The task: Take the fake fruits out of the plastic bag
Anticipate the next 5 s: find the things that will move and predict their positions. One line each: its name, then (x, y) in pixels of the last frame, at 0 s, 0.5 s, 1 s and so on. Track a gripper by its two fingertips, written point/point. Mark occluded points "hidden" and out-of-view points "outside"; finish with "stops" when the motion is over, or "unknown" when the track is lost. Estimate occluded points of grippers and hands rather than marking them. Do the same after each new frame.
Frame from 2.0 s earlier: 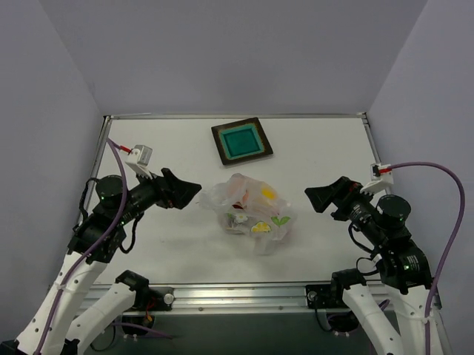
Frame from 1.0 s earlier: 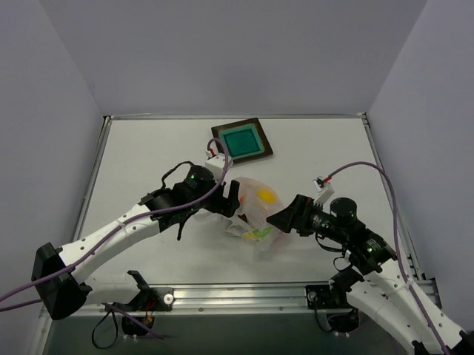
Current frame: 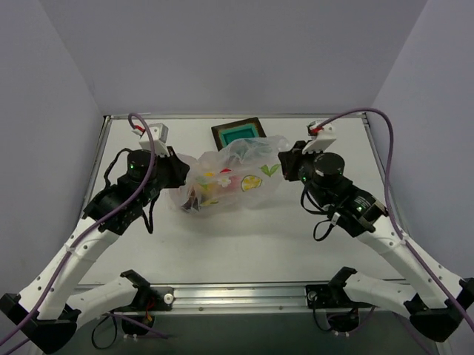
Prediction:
translucent plastic bag with lemon print: (228, 176) (240, 199) (236, 197) (234, 197) (232, 197) (230, 201) (229, 203) (227, 201) (229, 202) (232, 198) (236, 190)
dark red fake apple: (191, 200) (212, 214) (213, 208) (212, 208) (210, 209) (207, 203) (205, 199) (205, 198) hidden hidden hidden
yellow fake pear: (210, 180) (231, 193) (231, 190) (231, 190) (232, 190) (232, 189) (231, 188) (230, 188) (230, 189) (234, 193) (241, 199)
orange fake persimmon: (196, 189) (214, 197) (216, 192) (216, 192) (216, 192) (217, 186) (219, 183) (220, 183) (221, 183) (222, 184) (224, 186)
bright red fake apple: (228, 179) (255, 192) (256, 191) hidden hidden (257, 195) (256, 194) (255, 194) hidden hidden hidden
robot's left gripper: (189, 168)/(189, 168) (199, 193)/(199, 193) (202, 185)/(204, 185) (200, 180)/(202, 180) (204, 181)/(205, 181) (202, 176)/(202, 176) (183, 171)/(203, 165) (177, 201)/(199, 199) (199, 198)/(220, 199) (208, 202)/(208, 202) (205, 218)/(205, 218)
robot's right gripper: (279, 154)/(279, 154) (287, 204)/(287, 204) (281, 208)/(296, 209) (281, 172)/(282, 172) (239, 192)/(239, 192) (238, 237)/(238, 237) (239, 226)/(239, 226) (242, 214)/(242, 214) (233, 195)/(244, 193) (240, 187)/(263, 179) (270, 173)/(270, 173)

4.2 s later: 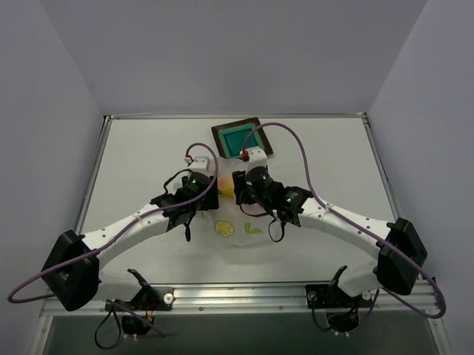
translucent plastic bag with lemon print: (230, 202) (234, 195) (237, 188) (243, 188) (250, 207) (251, 216) (237, 198) (241, 198) (240, 193) (239, 192) (238, 198)
dark red fake apple: hidden hidden hidden (234, 212) (229, 222) (224, 229) (221, 225) (220, 209) (220, 205) (219, 203) hidden
yellow fake pear: (230, 189) (237, 195) (244, 201) (249, 211) (246, 218) (244, 222) (239, 212) (235, 192) (232, 188) (234, 189) (236, 189)
orange fake persimmon: (221, 183) (223, 185) (225, 187) (229, 195) (229, 203) (227, 209) (218, 201) (210, 183) (214, 180) (214, 180) hidden
bright red fake apple: hidden hidden hidden (285, 203) (282, 212) (277, 214) (268, 201) (261, 189) (258, 188) stops
robot's left gripper: (205, 197)/(217, 197) (205, 208)/(205, 208) (204, 216)/(204, 216) (216, 194)/(216, 194) (215, 227)/(215, 227) (212, 234)/(212, 234) (213, 211)/(213, 211) (215, 219)/(215, 219) (212, 207)/(212, 207) (206, 209)/(215, 208) (216, 196)/(240, 203)
robot's right gripper: (235, 191)/(248, 187) (250, 188)/(256, 186) (267, 164)/(267, 164) (263, 132)/(263, 132) (266, 170)/(266, 170) (269, 179)/(269, 179) (250, 138)/(250, 138) (270, 172)/(272, 172) (269, 153)/(293, 152) (251, 202)/(251, 202) (262, 200)/(262, 200)

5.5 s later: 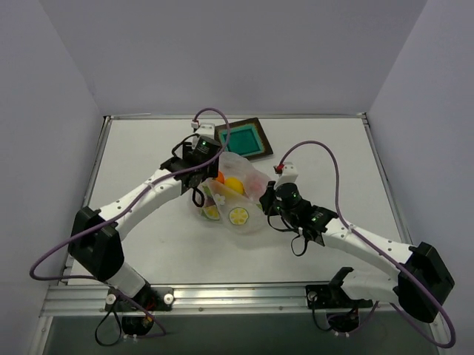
translucent plastic bag with lemon print: (231, 194) (233, 199) (240, 211) (253, 226) (256, 226) (258, 228) (252, 230) (251, 230) (252, 231) (254, 230) (256, 229)
dark red fake apple: (207, 201) (210, 208) (220, 218) (238, 229) (235, 230) (228, 235) (224, 237) (228, 225) (226, 198) (237, 150) (238, 140)
yellow fake pear: (233, 186) (232, 186) (237, 196) (250, 209) (249, 211) (248, 212) hidden hidden (247, 215) stops
orange fake persimmon: (214, 179) (215, 183) (219, 194) (235, 207) (233, 208) (230, 212) (227, 211) (227, 210) hidden (227, 210) (228, 210)
bright red fake apple: (256, 185) (253, 184) (256, 192) hidden hidden (275, 211) (272, 210) (272, 208) hidden (273, 208) (274, 207)
robot's left gripper: (198, 166)/(212, 167) (194, 188)/(209, 187) (205, 212)/(221, 211) (216, 215)/(232, 217) (224, 218)/(224, 218) (216, 229)/(216, 229) (213, 237)/(213, 237) (213, 234)/(213, 234) (215, 233)/(215, 233) (218, 235)/(218, 235) (220, 234)/(220, 234)
robot's right gripper: (260, 199)/(260, 199) (263, 203)/(263, 203) (267, 221)/(268, 221) (243, 217)/(256, 214) (256, 205)/(256, 205) (229, 231)/(245, 225) (218, 235)/(239, 227) (222, 230)/(239, 224) (218, 199)/(232, 194) (229, 135)/(247, 135) (233, 141)/(252, 141)

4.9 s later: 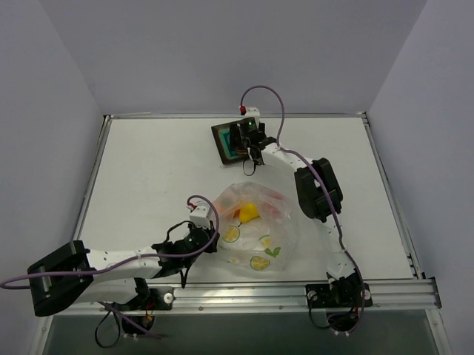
translucent plastic bag with lemon print: (256, 229) (256, 229) (256, 227) (256, 224) (256, 220) (254, 218) (255, 219) (252, 228) (251, 231) (252, 227) (251, 227)
yellow fake pear: (248, 212) (249, 212) hidden hidden (245, 208) (244, 208) (238, 206) (240, 161) (239, 149) stops
bright red fake apple: (274, 207) (274, 206) hidden hidden (276, 192) (275, 191) hidden (264, 209) (265, 209) (265, 209) hidden
robot's left gripper: (220, 234)/(220, 234) (220, 233)/(220, 233) (220, 226)/(220, 226) (217, 225)/(217, 225) (222, 228)/(222, 228) (223, 228)/(223, 228) (221, 227)/(221, 227) (221, 242)/(221, 242) (219, 240)/(219, 240) (219, 237)/(219, 237) (215, 227)/(215, 227)
robot's right gripper: (234, 143)/(250, 143) (240, 131)/(258, 131) (224, 200)/(224, 199) (246, 209)/(255, 206) (238, 206)/(258, 198) (237, 205)/(254, 199) (231, 213)/(249, 204) (235, 142)/(254, 141) (237, 148)/(254, 150) (234, 148)/(255, 152) (242, 177)/(243, 177)

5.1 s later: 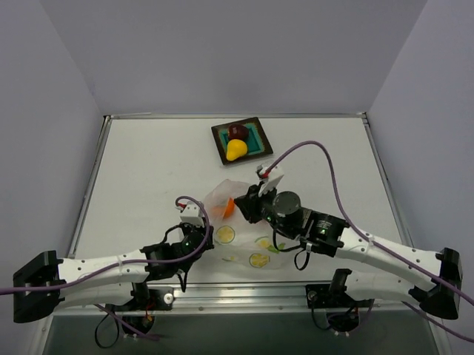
translucent plastic bag with lemon print: (250, 227) (249, 226) (245, 222) (242, 219) (239, 217) (236, 215) (233, 214) (232, 214) (233, 219) (232, 223) (221, 220)
orange fake persimmon: (224, 209) (223, 209) (221, 204) (218, 201) (215, 205) (211, 210) (207, 213) (208, 211) (219, 210) (230, 146) (256, 136)
bright red fake apple: hidden (264, 204) (261, 199) (259, 195) (255, 193) (251, 191) (246, 190) (244, 192) hidden (250, 225) (230, 225)
robot's left gripper: (213, 227)/(213, 227) (210, 224)/(210, 224) (210, 225)/(210, 225) (208, 226)/(208, 226) (212, 222)/(212, 222) (205, 224)/(205, 224) (200, 227)/(200, 227) (199, 227)/(199, 227) (203, 228)/(203, 228) (195, 229)/(195, 229) (180, 228)/(180, 228)
robot's right gripper: (235, 199)/(236, 199) (232, 213)/(236, 212) (215, 206)/(232, 205) (227, 206)/(229, 206) (233, 214)/(239, 213) (212, 208)/(230, 200) (195, 219)/(214, 204) (195, 216)/(211, 205) (210, 223)/(227, 211) (217, 153)/(235, 145) (249, 138)/(269, 139)

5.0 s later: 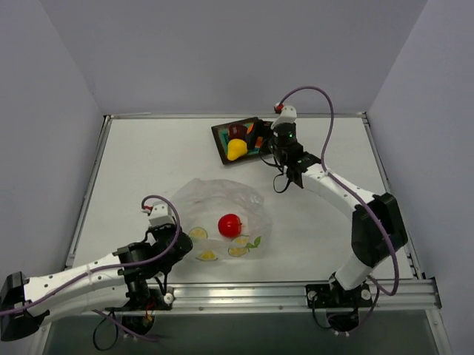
translucent plastic bag with lemon print: (221, 220) (224, 218) (227, 216) (230, 213) (232, 214) (236, 214) (241, 216) (247, 215) (246, 216) (244, 216) (240, 217)
orange fake persimmon: (256, 136) (255, 139) (257, 144) (273, 152) hidden (378, 180) hidden hidden hidden hidden (362, 157)
bright red fake apple: (230, 226) (228, 216) (227, 206) (227, 200) (229, 202) (231, 201) (236, 204) (242, 204) stops
robot's left gripper: (180, 228)/(180, 228) (182, 228)/(182, 228) (189, 225)/(189, 225) (193, 220)/(193, 220) (194, 221)/(194, 221) (199, 221)/(199, 221) (204, 223)/(204, 223) (210, 221)/(210, 221) (209, 219)/(209, 219) (205, 217)/(205, 217) (194, 218)/(194, 218)
robot's right gripper: (248, 137)/(267, 138) (249, 142)/(267, 143) (247, 141)/(267, 142) (251, 129)/(269, 131) (259, 144)/(281, 146) (354, 175)/(373, 193) (375, 186)/(387, 208) (383, 179)/(394, 200) (388, 173)/(395, 193) (389, 176)/(394, 192) (334, 143)/(345, 155)

